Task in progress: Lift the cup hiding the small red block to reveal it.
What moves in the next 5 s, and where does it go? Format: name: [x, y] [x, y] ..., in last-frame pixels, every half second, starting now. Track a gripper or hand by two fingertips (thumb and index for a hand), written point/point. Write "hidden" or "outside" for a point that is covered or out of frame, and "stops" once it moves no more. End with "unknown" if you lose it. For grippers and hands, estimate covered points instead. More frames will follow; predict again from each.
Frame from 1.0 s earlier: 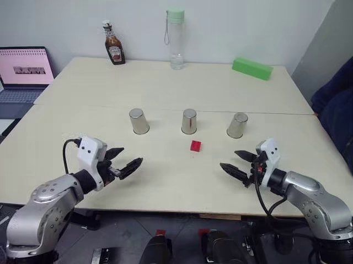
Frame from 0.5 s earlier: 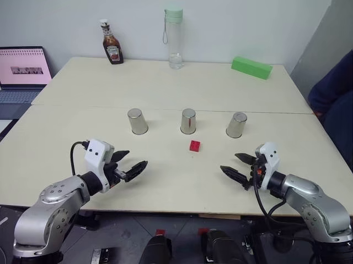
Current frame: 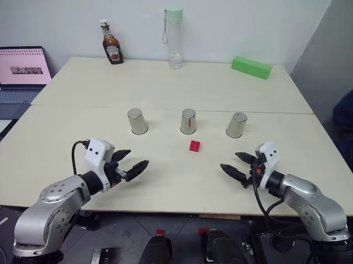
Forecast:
steel cup: [189, 121] [189, 121] [189, 121] [190, 123] [195, 132] [195, 122] [140, 116] [137, 122] stops
steel cup: [138, 122] [138, 122] [138, 122] [138, 122] [138, 122] [138, 122] [184, 123] stops
left gripper: [131, 151]/[149, 161] [133, 150]/[151, 161] [134, 149]/[151, 160] [133, 149]/[151, 160] [132, 149]/[149, 160] [130, 148]/[147, 160] [129, 147]/[146, 158] [117, 144]/[137, 154] [109, 136]/[132, 142] [125, 118]/[146, 122] [126, 117]/[146, 119]
right gripper: [235, 153]/[220, 164] [236, 148]/[220, 159] [236, 148]/[220, 159] [237, 147]/[221, 158] [238, 146]/[222, 156] [238, 146]/[221, 156] [239, 146]/[223, 155] [240, 146]/[224, 156] [221, 141]/[208, 157] [222, 138]/[208, 153] [229, 136]/[214, 151]
hand on the left: outside outside outside [324, 115]/[313, 111] [205, 134]/[185, 137] [202, 127]/[186, 127] [149, 124]/[133, 121] [154, 123]/[130, 107] [247, 95]/[243, 95] outside outside
hand on the right: outside outside outside outside outside [164, 91]/[143, 95] [178, 120]/[173, 117] [181, 122]/[174, 127] [288, 53]/[281, 41] outside outside

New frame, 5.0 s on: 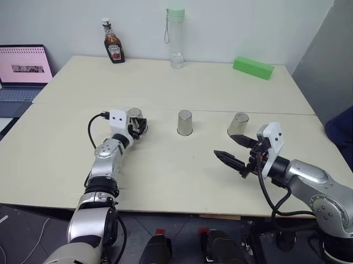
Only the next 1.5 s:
steel cup: [137, 122] [121, 104] [111, 125] [105, 129]
left gripper: [126, 117]/[146, 119] [111, 102]/[131, 103] [103, 119]/[121, 121] [92, 132]/[116, 136]

